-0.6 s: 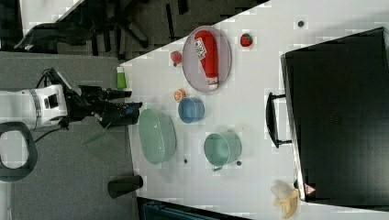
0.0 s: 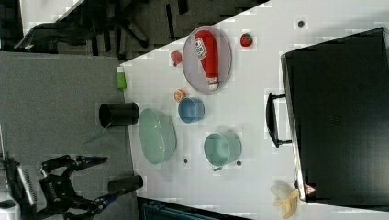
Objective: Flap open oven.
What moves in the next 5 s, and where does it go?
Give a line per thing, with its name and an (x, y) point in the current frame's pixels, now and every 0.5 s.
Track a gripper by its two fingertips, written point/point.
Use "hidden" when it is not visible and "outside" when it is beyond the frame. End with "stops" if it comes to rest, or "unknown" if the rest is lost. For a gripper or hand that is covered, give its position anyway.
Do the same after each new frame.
oven door with black handle: (288, 120) (288, 120) (288, 120) (288, 120) (288, 120) (288, 120) (288, 120) (288, 120) (283, 119) (278, 118) (274, 118)
black robot gripper: (108, 159)/(124, 191) (131, 158)/(142, 179) (154, 157)/(160, 167) (195, 148)/(197, 152) (248, 134)/(245, 136) (271, 128)/(266, 129) (280, 125)/(274, 127) (289, 123)/(282, 124) (281, 122)/(275, 123) (269, 123)/(264, 123) (255, 121)/(251, 122)

